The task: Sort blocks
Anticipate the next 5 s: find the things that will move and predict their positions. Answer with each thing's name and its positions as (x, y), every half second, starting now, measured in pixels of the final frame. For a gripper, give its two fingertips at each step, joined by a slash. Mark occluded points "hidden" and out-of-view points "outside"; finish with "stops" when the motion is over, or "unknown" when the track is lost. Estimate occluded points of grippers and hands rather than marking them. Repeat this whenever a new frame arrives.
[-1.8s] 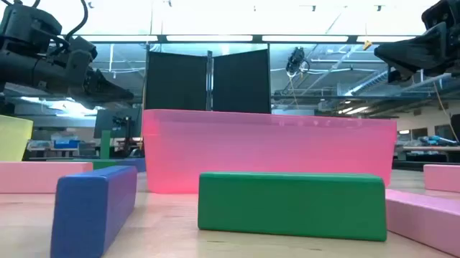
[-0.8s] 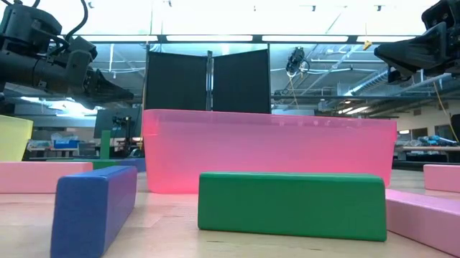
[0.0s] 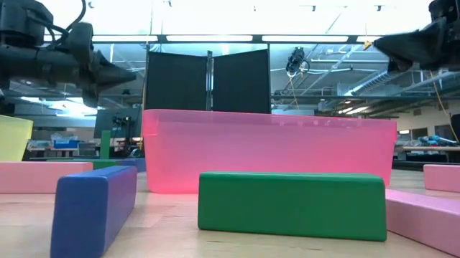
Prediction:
robot's left gripper: (136, 77)/(136, 77) (138, 58)/(138, 56) (143, 75)/(146, 64) (133, 95)/(134, 90) (104, 105)/(101, 102) (100, 112)/(97, 107) (102, 111)/(102, 109) (103, 119)/(106, 119) (99, 126)/(106, 126) (95, 135)/(102, 134) (106, 144)/(111, 145)
robot's right gripper: (376, 41)/(374, 42) outside outside (374, 12)/(374, 15) (357, 15)/(358, 18) (339, 34)/(340, 35) (333, 42)/(334, 43) (332, 44)/(334, 45) (332, 42)/(334, 43) (333, 36)/(334, 37) (333, 35)/(334, 36)

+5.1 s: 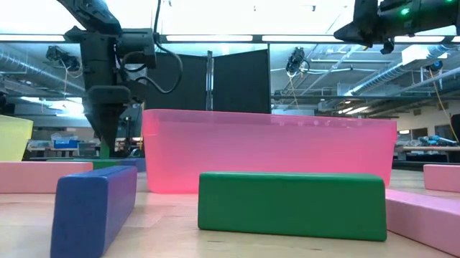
green block: (105, 148) (105, 148) (105, 148) (105, 148) (111, 145) (150, 122) (204, 89) hidden hidden hidden hidden
robot's left gripper: (106, 146)/(111, 146) (108, 149)/(111, 150) (107, 150)/(109, 149) (104, 150)/(106, 150) (105, 149)/(106, 149) (142, 123)/(145, 121) (222, 103)/(227, 100) (246, 117)/(252, 114) (249, 115)/(260, 110) (238, 75)/(246, 67) (203, 59)/(208, 48)
robot's right gripper: (333, 35)/(334, 37) (331, 37)/(333, 38) (331, 37)/(333, 38) (331, 37)/(333, 38) (331, 37)/(333, 38) (331, 37)/(333, 38) (332, 34)/(333, 35) (332, 31)/(334, 33) (327, 36)/(328, 38) (319, 65)/(321, 70) (328, 96)/(335, 98)

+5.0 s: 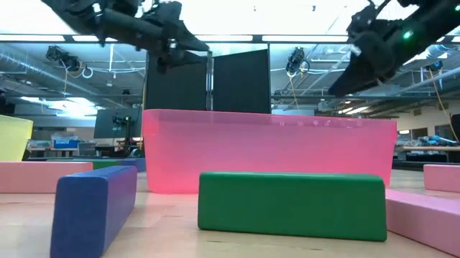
robot's left gripper: (203, 59)/(208, 48) (193, 58)/(197, 47) (192, 59)/(197, 47) (192, 59)/(197, 47) (192, 59)/(197, 48) (192, 61)/(196, 50) (191, 62)/(196, 51) (190, 66)/(195, 55) (191, 66)/(196, 54) (190, 72)/(195, 60) (184, 86)/(191, 76)
robot's right gripper: (328, 96)/(335, 98) (329, 123)/(341, 122) (332, 141)/(345, 140) (324, 153)/(339, 152) (322, 154)/(328, 154) (307, 103)/(312, 106) (298, 35)/(294, 45) (279, 53)/(271, 73) outside/(289, 12) (328, 13)/(320, 36) (331, 21)/(336, 33)

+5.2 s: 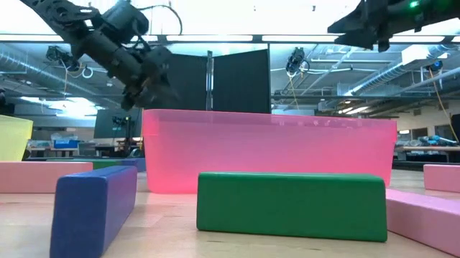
blue block: (137, 165) (137, 165) (137, 165) (137, 165) (147, 128) (55, 68) hidden hidden hidden hidden hidden
robot's left gripper: (171, 112)/(180, 103) (140, 144)/(156, 138) (130, 164)/(151, 159) (124, 176)/(136, 177) (151, 133)/(153, 133) (24, 63)/(23, 58) outside outside (91, 36)/(89, 10) (164, 45)/(176, 37) (165, 44)/(177, 37)
robot's right gripper: (327, 32)/(333, 42) (318, 42)/(324, 52) (317, 45)/(322, 54) (317, 45)/(322, 54) (315, 39)/(319, 54) (308, 55)/(309, 72) (308, 51)/(308, 68) (310, 50)/(308, 67) (322, 110)/(337, 117) (343, 145)/(366, 149) (343, 175)/(374, 175)

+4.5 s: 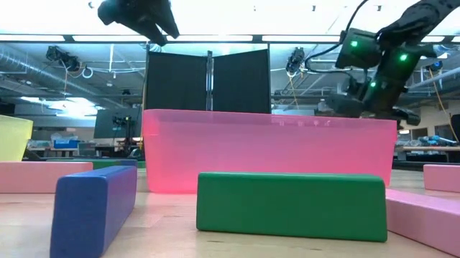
robot's left gripper: (164, 45)/(176, 37) (165, 44)/(177, 37) (165, 43)/(178, 37) (166, 43)/(178, 36) (156, 4)/outside outside outside outside outside outside (131, 34)/(141, 25)
robot's right gripper: (343, 145)/(366, 149) (343, 175)/(374, 175) (353, 174)/(365, 174) (350, 168)/(359, 168) (286, 93)/(291, 99) (177, 15)/(183, 28) outside outside outside outside/(41, 28) (227, 12)/(237, 28)

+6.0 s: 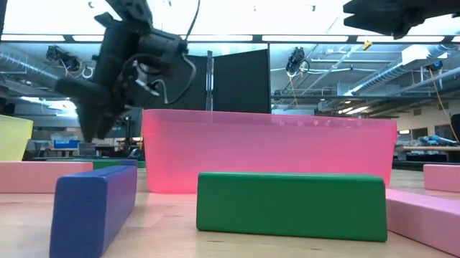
robot's left gripper: (101, 139)/(88, 142) (84, 169)/(67, 172) (78, 174)/(71, 176) (171, 103)/(170, 101) (245, 74)/(246, 66) (251, 75)/(257, 47) outside outside outside outside outside
robot's right gripper: (342, 11)/(343, 23) (360, 9)/(361, 20) (361, 9)/(364, 20) (361, 2)/(364, 14) outside/(365, 10) outside/(357, 3) (313, 25)/(316, 39) (293, 98)/(304, 102) (290, 144)/(301, 144) (288, 159)/(301, 157) (291, 172)/(302, 169)

